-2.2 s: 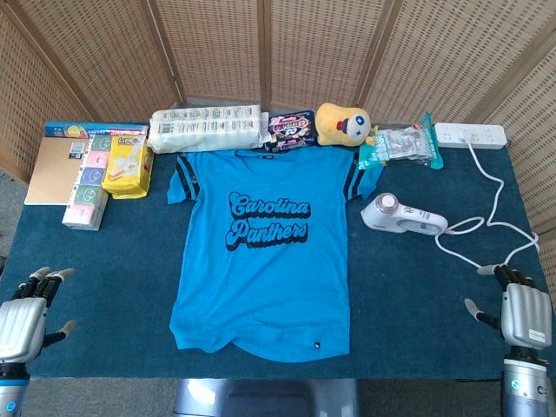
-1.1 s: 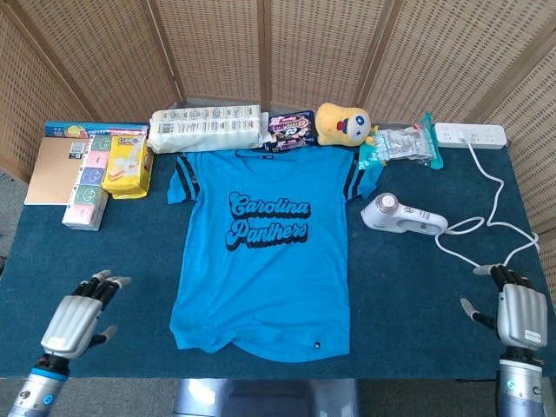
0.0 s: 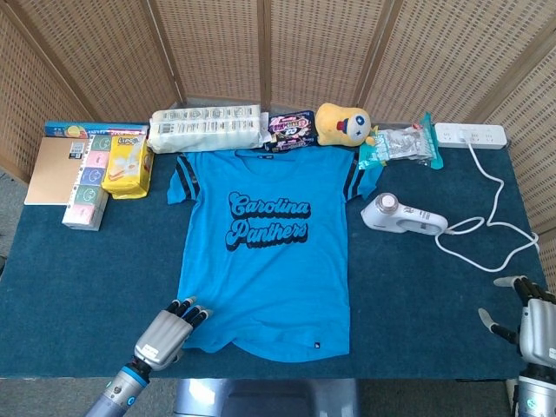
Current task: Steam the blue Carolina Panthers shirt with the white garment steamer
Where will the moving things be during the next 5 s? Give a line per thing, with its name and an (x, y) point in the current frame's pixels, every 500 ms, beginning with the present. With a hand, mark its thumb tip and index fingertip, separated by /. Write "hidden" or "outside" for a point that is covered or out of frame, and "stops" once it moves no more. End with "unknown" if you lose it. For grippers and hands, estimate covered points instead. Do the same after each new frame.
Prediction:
left hand: (182, 352)/(213, 312) (196, 342)/(225, 303) (207, 328)/(225, 306) (208, 323)/(222, 311) (210, 322)/(222, 312) (214, 322)/(225, 311) (215, 322)/(226, 311) (214, 322)/(225, 310) (212, 320)/(224, 309) stops
right hand: (480, 309)/(493, 281) (485, 309)/(500, 283) (484, 307)/(499, 283) (465, 291)/(476, 266) (433, 266)/(441, 235) (406, 240)/(412, 202) (404, 233)/(409, 190) (410, 229)/(413, 190) (413, 227)/(412, 192) (412, 225)/(409, 197) (410, 223)/(408, 199)

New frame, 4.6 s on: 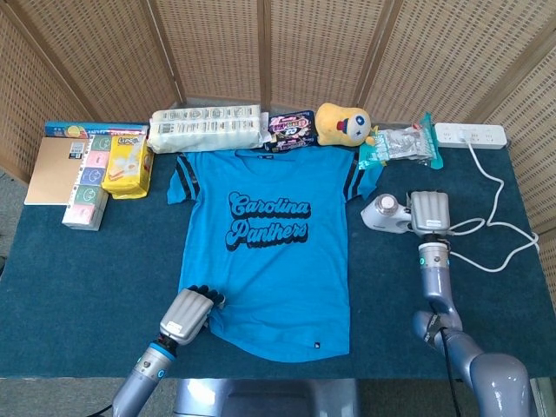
white garment steamer: (400, 217) (399, 213) (384, 218) (349, 247) (324, 267) (313, 271) (320, 262) (333, 249) (310, 268) (300, 291) (315, 273)
right hand: (411, 225)/(408, 199) (409, 222)/(408, 198) (395, 227)/(395, 203) (364, 255)/(359, 229) (340, 274)/(330, 247) (330, 277)/(316, 252) (335, 267)/(320, 242) (347, 254)/(334, 229) (325, 273)/(308, 247) (315, 293)/(296, 270) (330, 277)/(313, 252)

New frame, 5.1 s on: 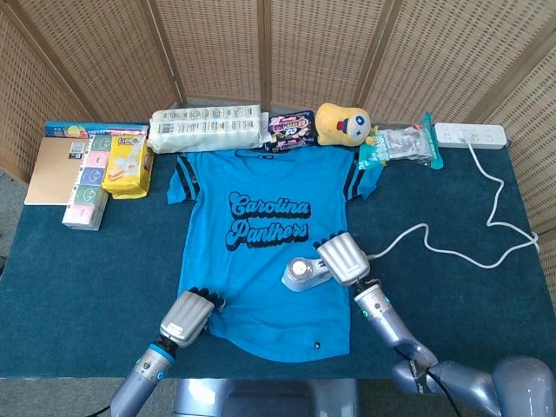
white garment steamer: (318, 270) (329, 253) (313, 263) (314, 266) (344, 243) (334, 243) (317, 251) (316, 251) (334, 248) (327, 251) (309, 257)
right hand: (333, 274)/(315, 248) (343, 258)/(329, 233) (328, 268)/(313, 242) (328, 270)/(312, 246) (357, 250)/(349, 227) (347, 251)/(336, 226) (330, 258)/(318, 233) (329, 258)/(316, 234) (346, 257)/(335, 231) (339, 259)/(327, 234) (321, 265)/(309, 241)

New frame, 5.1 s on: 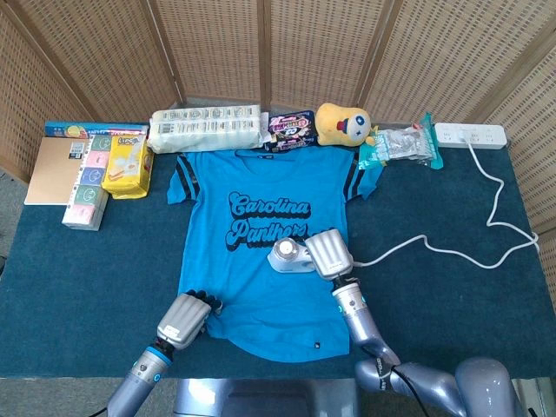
white garment steamer: (306, 258) (303, 278) (330, 268) (379, 231) (398, 209) (401, 208) (394, 213) (396, 215) (398, 216) (400, 217) (404, 221)
right hand: (318, 267)/(306, 242) (316, 285)/(301, 260) (343, 274)/(331, 246) (389, 235)/(384, 209) (407, 213)/(408, 188) (408, 213)/(412, 188) (402, 219)/(407, 188) (406, 221)/(411, 170) (408, 223)/(414, 164) (410, 225)/(416, 167) (414, 229)/(418, 171)

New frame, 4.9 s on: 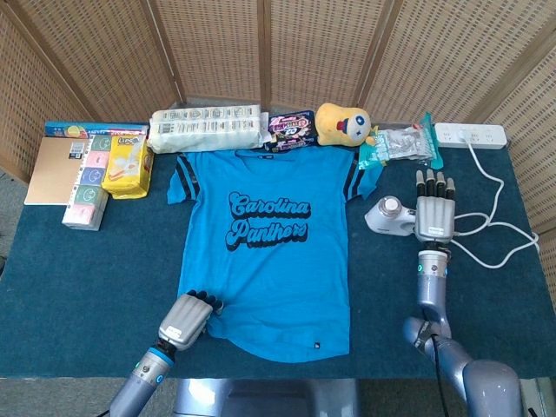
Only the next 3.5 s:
left hand: (208, 325)/(220, 314) (209, 325)/(221, 314) (209, 326)/(221, 314) (209, 327)/(221, 316) (203, 338)/(226, 307) (189, 337)/(218, 288) (119, 315)/(130, 262) (44, 328)/(43, 277)
right hand: (414, 228)/(419, 170) (414, 231)/(417, 173) (411, 235)/(410, 176) (407, 239)/(406, 181) (416, 242)/(420, 189) (427, 249)/(435, 196) (436, 263)/(440, 223) (454, 292)/(458, 262)

